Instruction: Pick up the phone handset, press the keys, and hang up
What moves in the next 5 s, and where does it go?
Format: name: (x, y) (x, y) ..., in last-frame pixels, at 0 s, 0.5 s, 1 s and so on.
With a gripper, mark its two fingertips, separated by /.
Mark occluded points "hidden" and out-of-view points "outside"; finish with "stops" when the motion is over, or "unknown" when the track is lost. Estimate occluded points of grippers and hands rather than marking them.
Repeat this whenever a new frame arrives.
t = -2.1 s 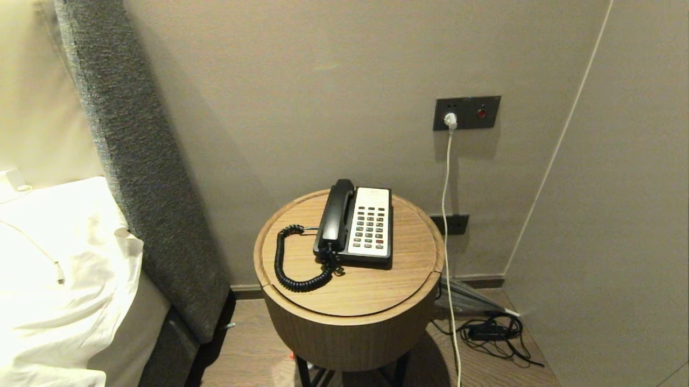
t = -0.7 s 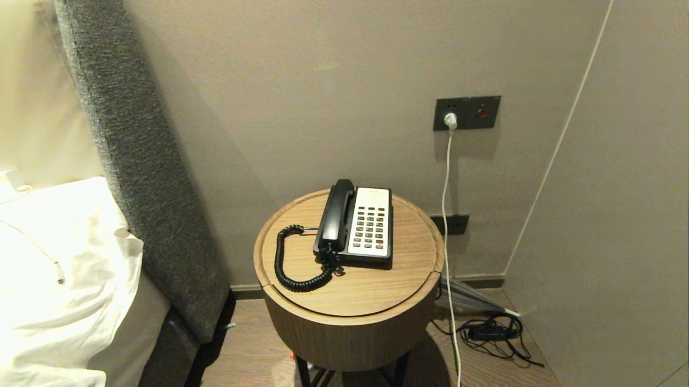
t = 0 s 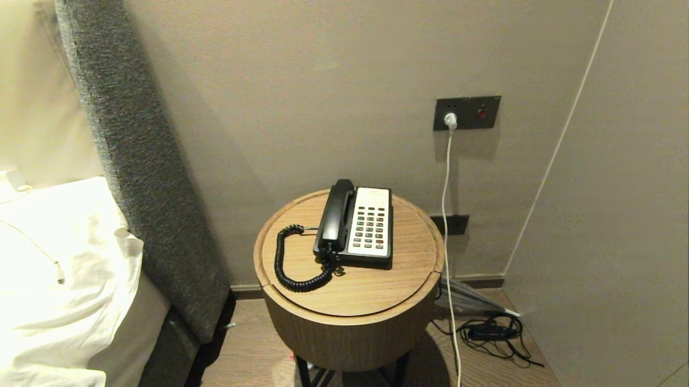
black phone handset: (335, 216) (335, 216) (335, 216) (335, 216) (335, 216) (335, 216) (335, 216) (335, 216) (334, 212) (334, 207) (333, 199)
phone base with white keypad: (354, 227) (354, 227) (354, 227) (354, 227) (354, 227) (354, 227) (354, 227) (354, 227) (355, 223) (356, 218) (356, 211)

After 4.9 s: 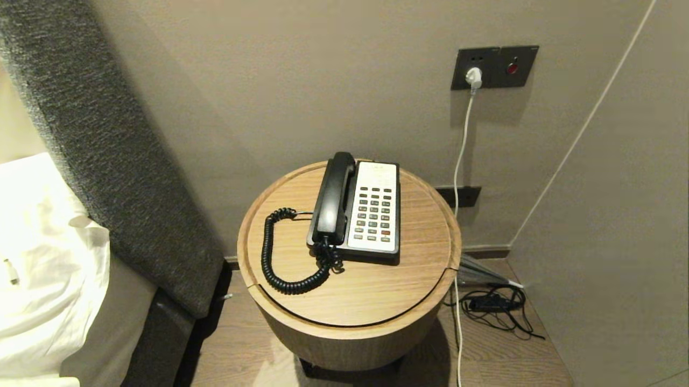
robot's left gripper: outside outside outside outside outside (46, 267)/(49, 268) (194, 197)/(197, 198) (248, 174)/(251, 174) (285, 170)/(287, 170) (308, 169)/(310, 169) (306, 173)/(325, 177)

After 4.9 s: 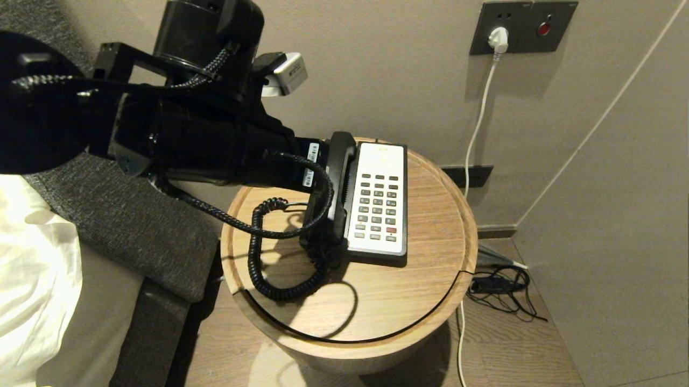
robot's left gripper: (314, 173)/(321, 174) (297, 172)/(338, 182) (297, 172)/(349, 192) (302, 171)/(358, 190) (291, 178)/(350, 198) (300, 168)/(360, 183) (296, 162)/(356, 183) (289, 173)/(351, 195) (277, 187)/(342, 213) (275, 198)/(336, 226) (313, 203)/(322, 207)

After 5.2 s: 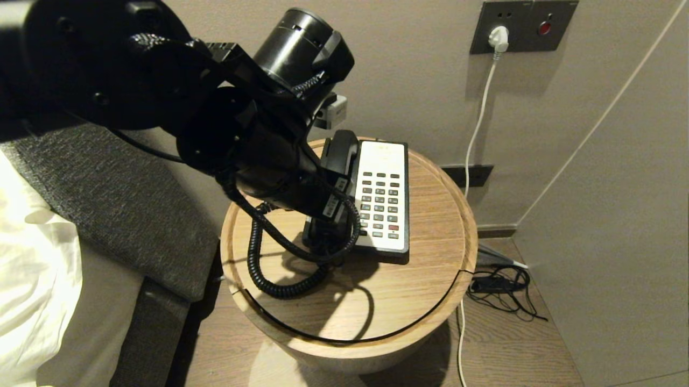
black phone handset: (335, 186) (335, 186) (335, 186) (335, 186) (334, 186) (331, 185) (325, 183) (313, 163) (278, 133) (206, 82) (161, 48)
robot's left gripper: (316, 203)/(318, 204) (305, 194)/(323, 202) (308, 168)/(355, 183) (305, 169)/(359, 186) (308, 172)/(350, 185) (318, 174)/(341, 181) (313, 162)/(339, 168) (308, 141)/(337, 144) (263, 121)/(295, 115) (210, 77)/(239, 55) (177, 37)/outside

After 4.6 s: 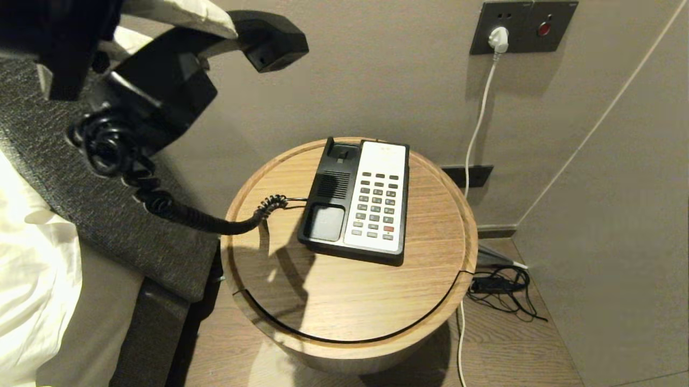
black phone handset: (192, 72) (154, 42) (131, 24) (132, 25) (132, 27) (117, 29) (100, 31) (85, 24) (78, 15) (82, 11) (84, 13)
robot's left gripper: (203, 69)/(230, 41) (172, 30)/outside (163, 17)/outside (164, 18)/outside (165, 19)/outside (143, 17)/outside (129, 30)/outside (114, 15)/outside (112, 13)/outside (116, 3)/outside (115, 6)/outside
robot's right gripper: outside outside outside outside outside outside outside outside (576, 140)/(576, 141) (431, 145)/(432, 146) (370, 182)/(372, 182)

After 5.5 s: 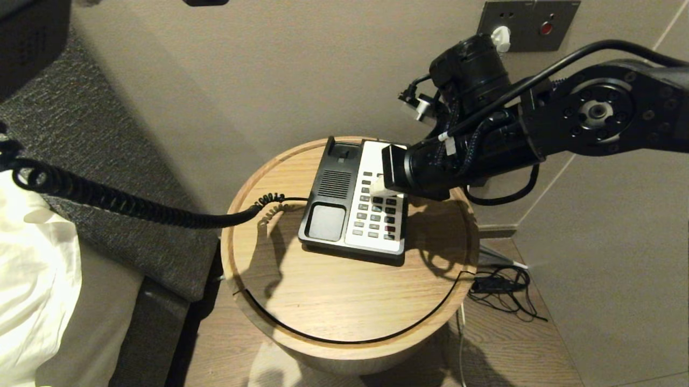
black phone handset: (75, 12) (69, 12) (68, 12) (66, 12) (62, 13) (59, 13) (57, 13) (55, 14) (51, 14) stops
robot's left gripper: (104, 3)/outside (98, 5)/outside (97, 5)/outside (96, 5)/outside (92, 9)/outside (85, 9)/outside (85, 9)/outside (83, 10)/outside (78, 12)/outside (78, 14)/outside (73, 15)/outside
robot's right gripper: (360, 198)/(361, 198) (351, 186)/(352, 186) (351, 190)/(352, 191) (354, 198)/(355, 198) (359, 190)/(360, 190) (367, 198)/(368, 198) (366, 203)/(367, 203) (367, 207)/(368, 207) (370, 204)/(371, 204) (363, 215)/(364, 215) (363, 219)/(364, 219)

